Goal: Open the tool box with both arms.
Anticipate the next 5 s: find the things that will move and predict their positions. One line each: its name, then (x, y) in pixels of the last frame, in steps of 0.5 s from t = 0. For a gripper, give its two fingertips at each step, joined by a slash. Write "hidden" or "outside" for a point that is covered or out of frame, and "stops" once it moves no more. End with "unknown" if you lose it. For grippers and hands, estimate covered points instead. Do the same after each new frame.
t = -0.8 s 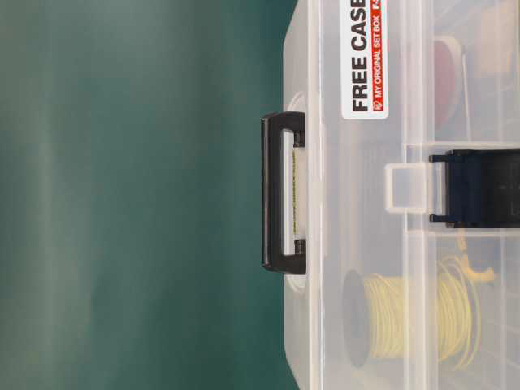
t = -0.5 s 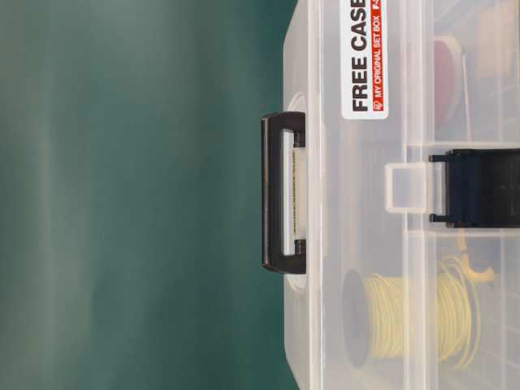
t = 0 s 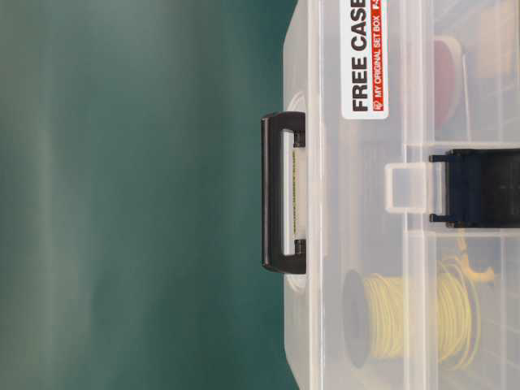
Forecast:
translucent plastic toolbox lid: (346, 193) (346, 193) (346, 193) (340, 193) (327, 193) (299, 193) (272, 194) (254, 194) (251, 195) (256, 197) (260, 197)
right gripper: outside outside outside outside outside outside outside outside (233, 373)/(242, 376) (240, 354)/(248, 358) (245, 349)/(254, 354)

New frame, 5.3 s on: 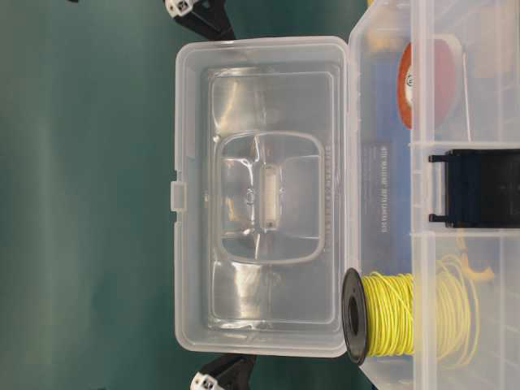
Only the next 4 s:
translucent plastic toolbox lid: (262, 197) (275, 197) (288, 197) stops
left gripper: (229, 47)/(237, 43) (228, 29)/(237, 24) (227, 11)/(236, 5) (221, 27)/(231, 19) outside outside outside outside outside
right gripper: (249, 347)/(257, 351) (240, 366)/(248, 370) (231, 384)/(239, 388) outside outside outside outside outside outside

